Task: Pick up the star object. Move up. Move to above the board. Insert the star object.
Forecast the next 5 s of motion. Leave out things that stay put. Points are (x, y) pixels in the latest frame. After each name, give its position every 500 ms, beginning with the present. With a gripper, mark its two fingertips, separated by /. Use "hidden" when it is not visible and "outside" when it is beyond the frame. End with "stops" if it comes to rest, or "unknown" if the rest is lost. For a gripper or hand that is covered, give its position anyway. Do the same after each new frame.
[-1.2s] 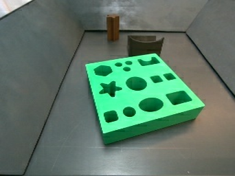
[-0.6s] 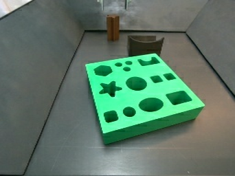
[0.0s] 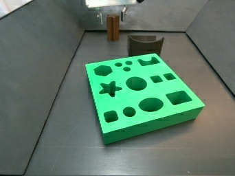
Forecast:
brown star-shaped peg: (113, 28) (114, 29) (114, 29) (114, 25) (115, 14) (118, 4) hidden hidden hidden (114, 0) (111, 0)
gripper: (122, 22)/(104, 24) (118, 22)/(110, 23) (117, 22)/(109, 23) (118, 19)/(110, 20) (119, 7)/(111, 8) outside outside outside outside outside outside

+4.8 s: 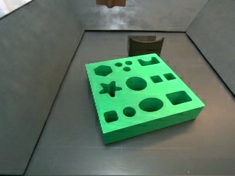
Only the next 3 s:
brown star-shaped peg: (111, 0) (110, 0) (110, 12) (111, 37) (111, 53) (110, 67) (107, 73)
gripper: outside outside outside (126, 31)/(109, 27) (124, 46)/(109, 41) (122, 63)/(110, 55) (115, 70)/(106, 61)

